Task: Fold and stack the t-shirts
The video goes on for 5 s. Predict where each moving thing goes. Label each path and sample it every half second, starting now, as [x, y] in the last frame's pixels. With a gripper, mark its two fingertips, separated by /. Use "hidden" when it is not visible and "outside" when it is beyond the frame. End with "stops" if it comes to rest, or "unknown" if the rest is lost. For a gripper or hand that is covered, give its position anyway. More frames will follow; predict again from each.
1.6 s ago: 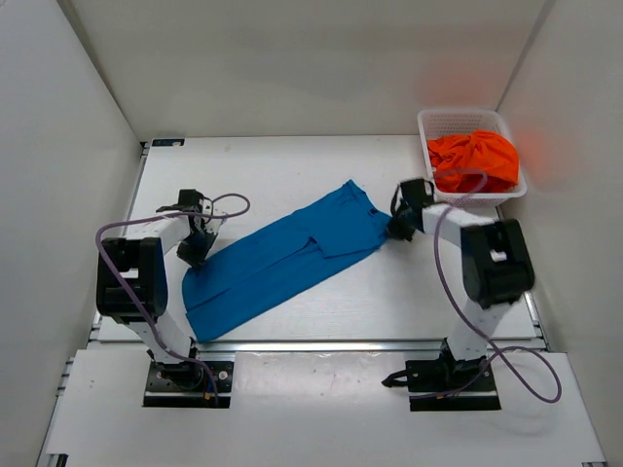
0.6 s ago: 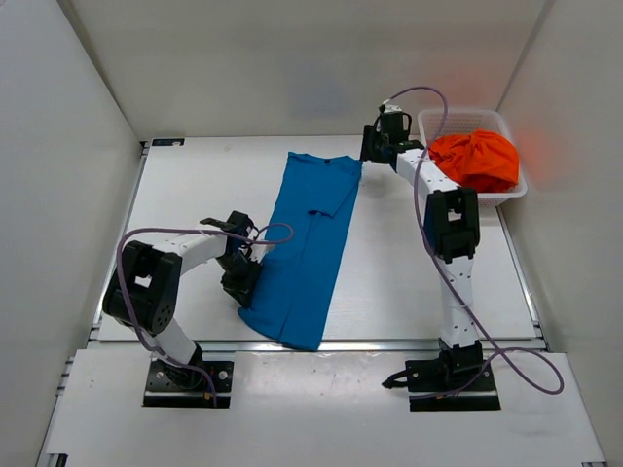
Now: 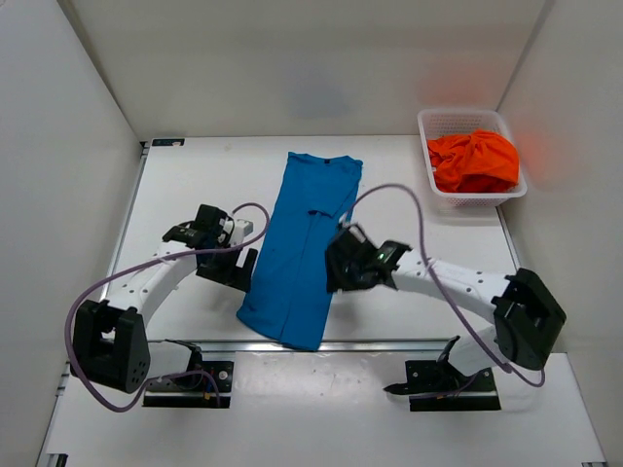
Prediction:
blue t-shirt: [305, 249] [305, 249] [305, 249] [305, 249] [312, 248] [313, 250] [313, 250] [313, 251] [313, 251] [313, 249] [314, 238]
left gripper: [237, 288]/[249, 293] [238, 291]/[250, 295] [239, 293]/[251, 297] [239, 294]/[251, 298] [248, 300]/[260, 305] [244, 305]/[267, 312] [243, 331]/[267, 334] [254, 338]/[273, 338] [261, 339]/[271, 338] [267, 335]/[270, 334] [272, 300]/[275, 299]
right gripper: [327, 290]/[338, 290] [320, 314]/[333, 316] [313, 338]/[328, 341] [310, 342]/[316, 345] [343, 324]/[345, 327] [344, 336]/[357, 342] [352, 322]/[366, 329] [351, 336]/[354, 339] [350, 338]/[352, 341] [346, 330]/[348, 333] [343, 293]/[345, 296]

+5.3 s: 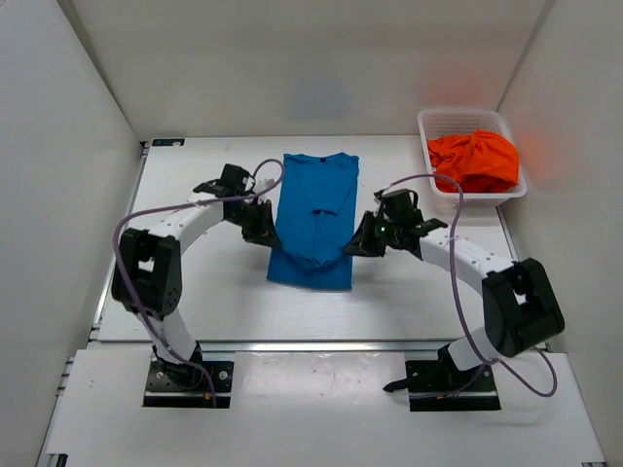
left gripper: [279, 248]/[282, 246] [282, 232]/[284, 231] [273, 218]/[288, 216] [262, 214]/[280, 214] [275, 212]/[286, 212] [280, 215]/[287, 215] [280, 217]/[288, 217] [280, 214]/[285, 214] [276, 215]/[287, 217] [260, 238]/[279, 239] [258, 254]/[275, 254]
right gripper: [343, 250]/[345, 253] [343, 237]/[345, 240] [347, 221]/[355, 227] [331, 222]/[339, 225] [339, 213]/[347, 215] [345, 213]/[352, 216] [343, 218]/[350, 220] [345, 220]/[349, 222] [346, 222]/[356, 225] [345, 247]/[358, 254] [344, 262]/[355, 269]

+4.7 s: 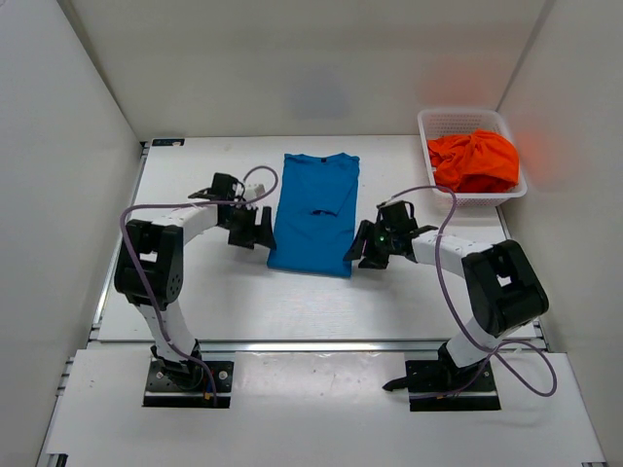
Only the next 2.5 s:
blue t-shirt: [315, 216] [316, 217] [316, 218] [314, 226] [309, 239] [308, 235]
left gripper: [253, 248]/[275, 249] [261, 257]/[275, 257] [269, 266]/[275, 266] [268, 275]/[271, 274] [260, 283]/[263, 282] [262, 242]/[265, 240]
right gripper: [344, 259]/[358, 267] [344, 265]/[353, 271] [344, 271]/[349, 275] [347, 276]/[349, 279] [351, 281]/[353, 284] [346, 236]/[348, 239]

